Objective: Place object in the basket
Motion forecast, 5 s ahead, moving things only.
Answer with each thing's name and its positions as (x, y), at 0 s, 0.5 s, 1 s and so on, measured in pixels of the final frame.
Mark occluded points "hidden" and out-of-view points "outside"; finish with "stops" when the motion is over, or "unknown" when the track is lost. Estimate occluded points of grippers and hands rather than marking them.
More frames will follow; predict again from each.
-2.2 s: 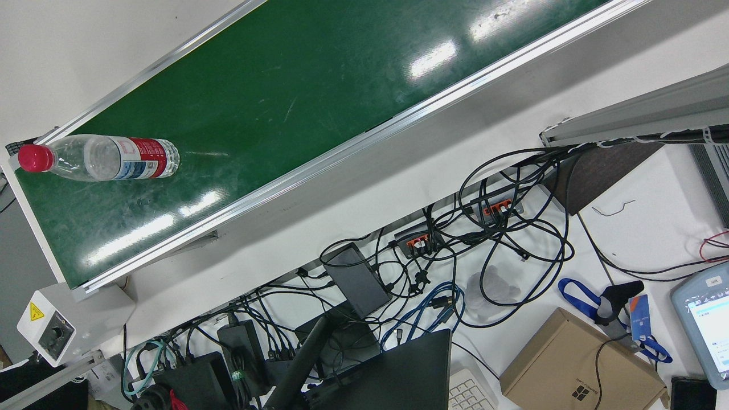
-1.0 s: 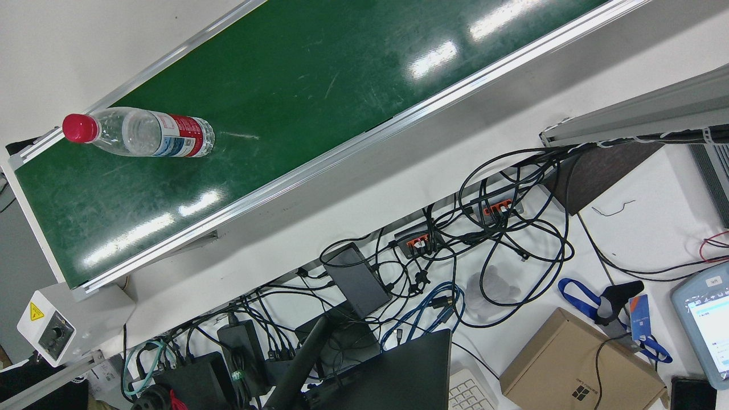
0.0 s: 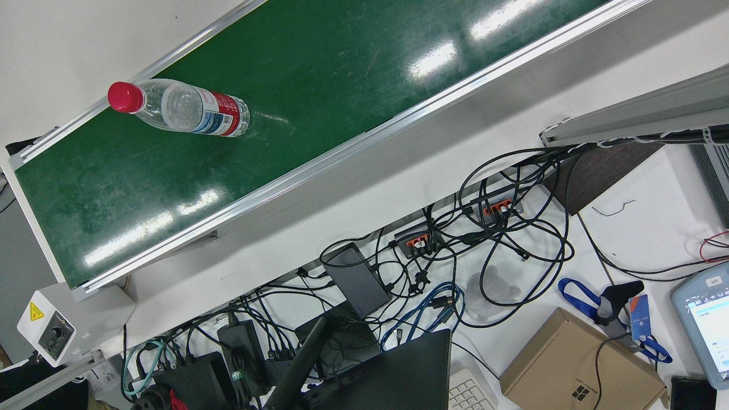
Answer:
clear water bottle with red cap: (186, 108) (204, 96) (224, 85) (244, 73) (265, 60) (288, 46) (314, 30) (340, 15) (365, 3) (387, 2) (409, 1)

